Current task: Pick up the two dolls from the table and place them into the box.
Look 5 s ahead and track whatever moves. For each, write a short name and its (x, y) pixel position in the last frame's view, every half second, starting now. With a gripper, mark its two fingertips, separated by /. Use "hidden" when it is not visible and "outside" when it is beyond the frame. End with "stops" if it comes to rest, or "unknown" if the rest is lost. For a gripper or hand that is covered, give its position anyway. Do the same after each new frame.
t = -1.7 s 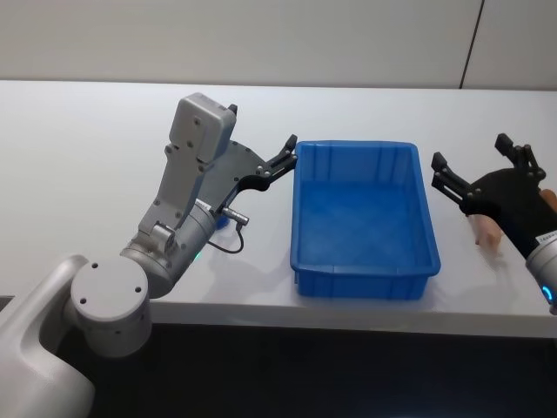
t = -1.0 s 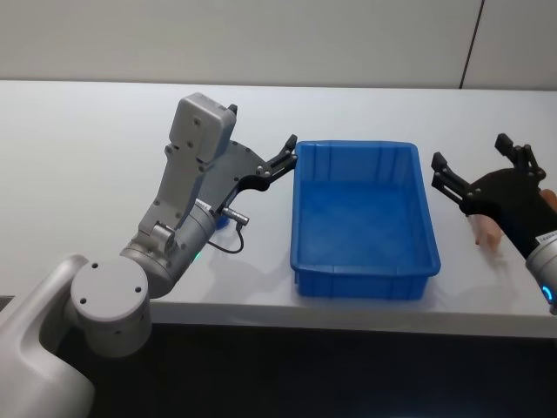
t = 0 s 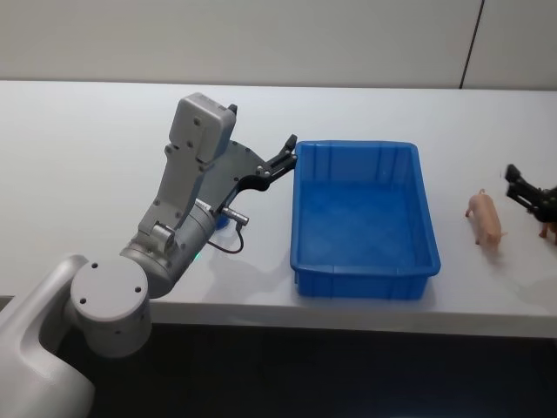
brown toy lion: (549, 212) (549, 212) (549, 212) (549, 212) (553, 201) (524, 176) (487, 150) (432, 171) (366, 225) stops
robot's right gripper: (513, 175)/outside (544, 193)/outside (548, 213)/outside (548, 226)/outside outside (550, 184)/outside (501, 161)/(523, 152) (424, 167)/(443, 155) (385, 178)/(416, 157) (396, 169)/(439, 143) (438, 181)/(484, 160)

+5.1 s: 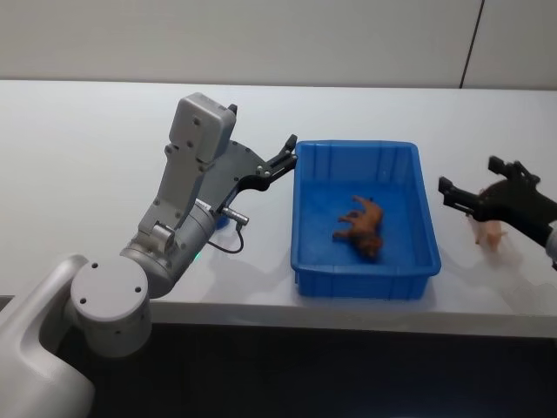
pink toy pig: (486, 221) (486, 221) (486, 221) (484, 217) (481, 211) (480, 181) (454, 143) (416, 175) (398, 217) (395, 222) (395, 222)
robot's right gripper: (444, 187)/(491, 167) (467, 215)/(514, 199) (473, 234)/(520, 219) (474, 232)/(504, 223) (474, 229)/(491, 223) (479, 200)/(497, 194) (456, 157)/(474, 149) (408, 157)/(429, 143) (394, 160)/(435, 133) (430, 152)/(476, 126) (450, 154)/(496, 130)

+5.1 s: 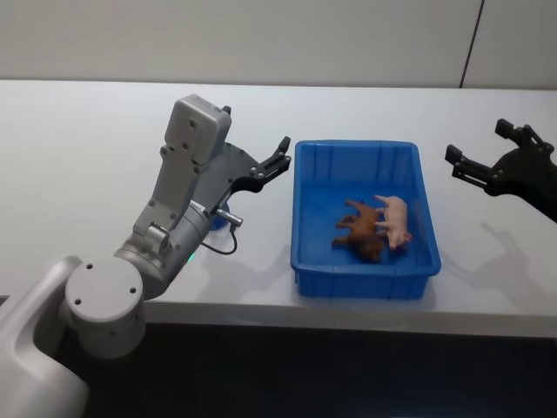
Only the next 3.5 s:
small blue toy: (215, 212) (215, 212) (215, 212) (215, 212) (214, 212) (211, 211) (220, 192) (266, 151)
robot's left gripper: (221, 113)/(277, 141) (199, 137)/(253, 162) (184, 163)/(234, 184) (184, 180)/(230, 199) (187, 195)/(227, 215) (194, 201)/(218, 214) (202, 189)/(222, 200) (251, 139)/(267, 149)

